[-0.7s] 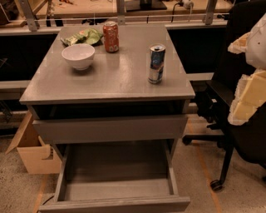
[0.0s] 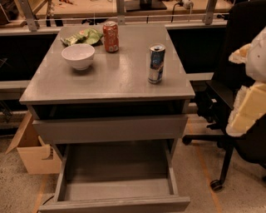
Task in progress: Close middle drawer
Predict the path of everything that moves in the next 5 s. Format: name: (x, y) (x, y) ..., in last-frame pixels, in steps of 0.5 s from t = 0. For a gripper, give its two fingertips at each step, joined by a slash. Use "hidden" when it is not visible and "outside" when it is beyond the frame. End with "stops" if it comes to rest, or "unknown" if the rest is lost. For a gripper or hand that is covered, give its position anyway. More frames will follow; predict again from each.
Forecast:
robot gripper: (234, 134)/(229, 129) (218, 161)/(213, 157) (212, 169)/(207, 166) (198, 180)/(193, 176) (190, 183)/(186, 179) (186, 183)/(182, 178) (182, 182)/(177, 178) (180, 190)/(175, 185) (173, 203)/(169, 200) (165, 211)/(161, 211) (158, 211)/(153, 210)

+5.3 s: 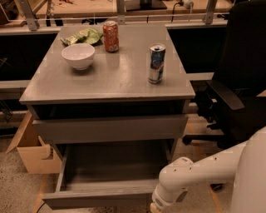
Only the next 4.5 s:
grey drawer: (116, 172) (115, 170) (115, 167) (115, 164) (115, 161) (115, 158) (115, 155) (115, 153) stops
robot gripper: (156, 211)/(152, 208) (153, 206)/(148, 202) (150, 201)/(145, 196) (145, 193)/(141, 189) (140, 186)/(136, 182) (136, 178)/(132, 174) (133, 170)/(129, 166) (130, 165)/(126, 161) (129, 164)/(125, 161) (133, 168)/(129, 164)

